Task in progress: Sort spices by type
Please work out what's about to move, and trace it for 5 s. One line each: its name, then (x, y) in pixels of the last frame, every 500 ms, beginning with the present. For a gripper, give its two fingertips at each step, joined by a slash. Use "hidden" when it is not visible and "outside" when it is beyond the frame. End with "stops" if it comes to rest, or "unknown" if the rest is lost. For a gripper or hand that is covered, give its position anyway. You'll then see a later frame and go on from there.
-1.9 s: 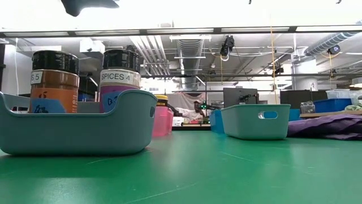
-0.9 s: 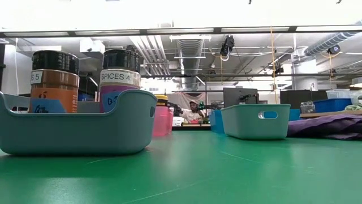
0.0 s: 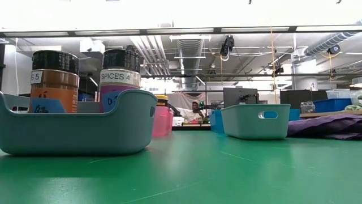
spice jar with green label: hidden hidden hidden hidden hidden hidden hidden hidden hidden (221, 12) (242, 81)
robot's right gripper: outside outside outside outside outside outside outside outside outside (217, 4)/(221, 9) (238, 78)/(243, 79)

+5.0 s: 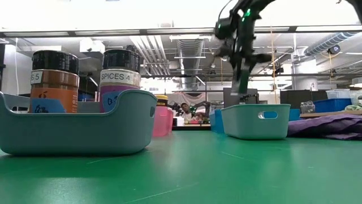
spice jar with green label: (242, 81) (235, 105) (236, 111) (236, 114) hidden hidden hidden hidden hidden hidden hidden
robot's left gripper: outside outside outside outside outside outside outside (130, 1)/outside outside outside outside
robot's right gripper: (238, 78)/(243, 79) (231, 104)/(236, 104) (233, 111)/(239, 111) (234, 112)/(240, 112) (233, 113)/(240, 113) (228, 113)/(242, 113) (225, 90)/(241, 91) (210, 29)/(222, 34) outside/(228, 4) outside (285, 0)/(270, 9)

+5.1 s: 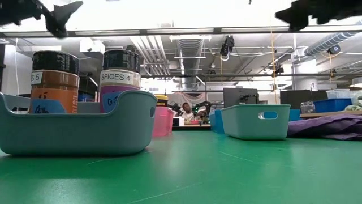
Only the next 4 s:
robot's left gripper: outside (89, 22)/(74, 2) (93, 54)/(81, 45) (95, 65)/(82, 58) (95, 69)/(83, 63) stops
robot's right gripper: (288, 4)/(274, 13) (313, 19)/(294, 24) (312, 45)/(293, 51) (312, 43)/(292, 53) (311, 43)/(293, 53) (313, 43)/(292, 54) (314, 42)/(291, 54) stops

